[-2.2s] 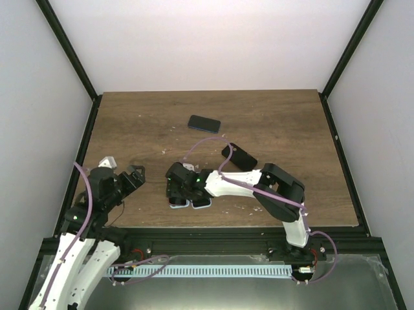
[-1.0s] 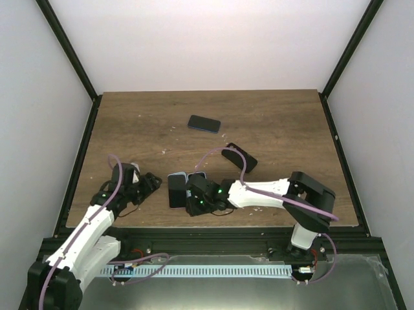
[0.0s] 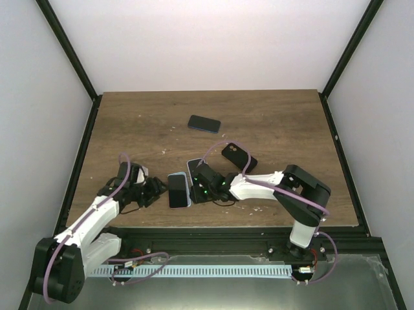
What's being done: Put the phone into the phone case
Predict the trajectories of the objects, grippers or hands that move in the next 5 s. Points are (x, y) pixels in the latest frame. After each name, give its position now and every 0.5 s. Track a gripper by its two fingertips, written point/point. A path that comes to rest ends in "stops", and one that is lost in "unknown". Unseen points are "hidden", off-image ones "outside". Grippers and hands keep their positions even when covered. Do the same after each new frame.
robot's left gripper: (159, 195)/(168, 187) (165, 203)/(171, 196) (171, 205)/(175, 200) (170, 202)/(173, 199) (169, 200)/(173, 196) (169, 197)/(173, 193) (164, 194)/(172, 186) (165, 192)/(173, 185) stops
robot's right gripper: (191, 196)/(200, 194) (187, 200)/(194, 199) (186, 203)/(192, 202) (185, 204)/(191, 203) (184, 204)/(193, 202) (184, 208)/(194, 202) (183, 206)/(193, 197) (185, 208)/(195, 196) (185, 205)/(191, 197) stops

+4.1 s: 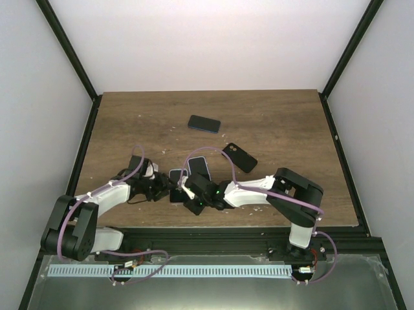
black-screen phone: (179, 186) (179, 186) (179, 185) (179, 184) (178, 181) (177, 181) (175, 183) (175, 183) (174, 183) (171, 183) (170, 184)
light blue phone case: (179, 186) (179, 186) (179, 186) (179, 185) (178, 182) (177, 182) (175, 183) (175, 183) (174, 183) (171, 183) (170, 184)
robot's left gripper: (169, 191)/(176, 184) (169, 191)/(175, 185) (167, 190)/(173, 185) (168, 191)/(173, 188) (170, 188)/(174, 185) (166, 193)/(172, 188) (166, 192)/(169, 189) (166, 188)/(169, 186) stops
robot's right gripper: (185, 205)/(190, 198) (187, 203)/(188, 201) (184, 201)/(190, 197) (182, 195)/(191, 195) (181, 187)/(190, 188) (173, 181)/(180, 183) (180, 183)/(188, 185) (179, 177)/(188, 179) (175, 175)/(183, 177) (173, 175)/(179, 178) (166, 175)/(172, 178)

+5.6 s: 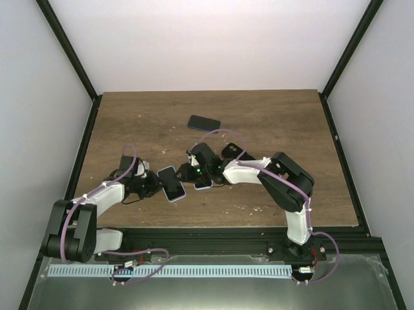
robot's left gripper: (162, 186)/(166, 183) (163, 186)/(164, 185) (162, 187)/(164, 185) (159, 190)/(162, 187) (158, 190)/(161, 188) (158, 191)/(161, 188) (158, 190)/(159, 189) (158, 191)/(161, 188) (160, 190)/(162, 188) (166, 193)/(169, 190) (167, 193)/(170, 191)
robot's right gripper: (175, 176)/(182, 177) (175, 181)/(183, 182) (173, 180)/(180, 182) (170, 180)/(176, 182) (171, 182)/(175, 183) (170, 182)/(174, 184) (170, 182)/(174, 184) (170, 182)/(173, 184) (172, 183)/(175, 185) (178, 186)/(181, 188) (178, 187)/(182, 188)

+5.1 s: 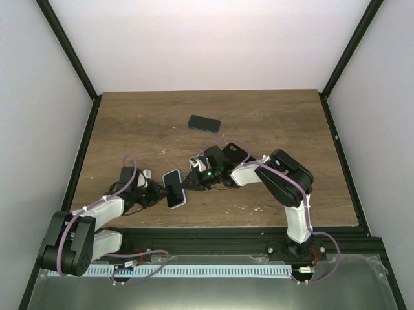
black-screen phone: (174, 189) (173, 189) (174, 191) (185, 192) (191, 192) (194, 191) (193, 190) (189, 180) (187, 172) (188, 170) (186, 167)
light blue phone case: (174, 189) (173, 190) (174, 191) (185, 192) (191, 192) (194, 191) (193, 190) (189, 180) (187, 173) (188, 171) (186, 167)
robot's left gripper: (167, 193)/(170, 191) (167, 195)/(171, 191) (169, 197)/(172, 193) (178, 196)/(181, 193) (184, 192)/(186, 190) (186, 188)/(188, 186) (185, 189)/(188, 187) (172, 171)/(180, 167) (176, 187)/(179, 183) (179, 184)/(179, 183) (179, 181)/(179, 180)
robot's right gripper: (179, 187)/(182, 188) (180, 187)/(180, 187) (180, 186)/(180, 186) (192, 190)/(192, 190) (197, 196)/(203, 196) (199, 199)/(207, 201) (197, 195)/(199, 196) (196, 187)/(197, 187) (192, 174)/(193, 175) (192, 174)/(193, 178) (191, 182)/(193, 186)

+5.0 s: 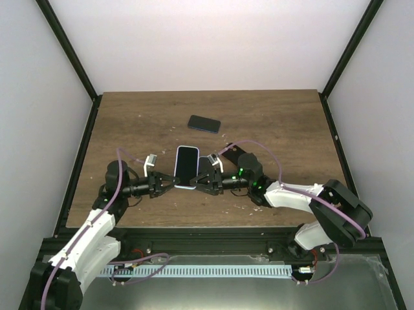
black-screen phone: (186, 167) (186, 164) (186, 170) (182, 172) (178, 173) (177, 175) (177, 178) stops
light blue phone case: (186, 167) (186, 165) (186, 170) (182, 172) (178, 173) (177, 175) (177, 179) stops
robot's left gripper: (179, 181)/(179, 180) (178, 179)/(179, 178) (176, 179)/(178, 176) (175, 176)/(177, 176) (153, 170)/(169, 164) (139, 167)/(158, 161) (139, 167)/(158, 161) (140, 167)/(159, 162) stops
robot's right gripper: (191, 183)/(193, 186) (191, 183)/(192, 184) (193, 188)/(193, 189) (190, 193)/(191, 194) (185, 189)/(186, 190) (181, 190)/(183, 191) (186, 176)/(198, 179) (200, 134)/(219, 135) (198, 122)/(214, 114) (201, 128)/(216, 118) (201, 131)/(214, 121)

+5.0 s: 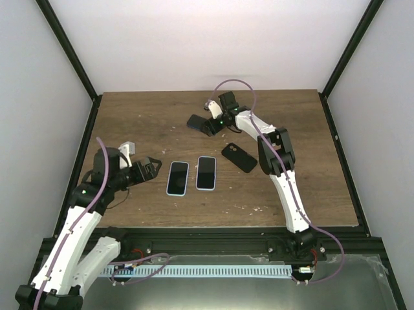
dark blue phone: (202, 125) (202, 125) (201, 126) (202, 126) (211, 131) (236, 137) (242, 154) (247, 163) (262, 158) (261, 160) (259, 161)
black phone case: (239, 158) (239, 158) (239, 158) (239, 158) (240, 158) (247, 166) (254, 186) (257, 196) (257, 196) (249, 194) (241, 193)
robot's left gripper: (141, 169)/(160, 163) (143, 169)/(161, 163) (144, 170)/(162, 163) (145, 171)/(162, 164) (150, 173)/(166, 166) (168, 176)/(183, 170) (181, 179)/(196, 174) (204, 183)/(216, 181) (233, 193)/(242, 193) (235, 189)/(241, 190) (229, 190)/(229, 190)
robot's right gripper: (201, 131)/(214, 122) (203, 129)/(217, 121) (196, 131)/(211, 121) (197, 131)/(209, 122) (206, 136)/(218, 128) (230, 140)/(245, 135) (234, 158)/(250, 156) (239, 164)/(256, 163) (256, 158)/(272, 159) (258, 158)/(275, 160) (254, 158)/(270, 161)

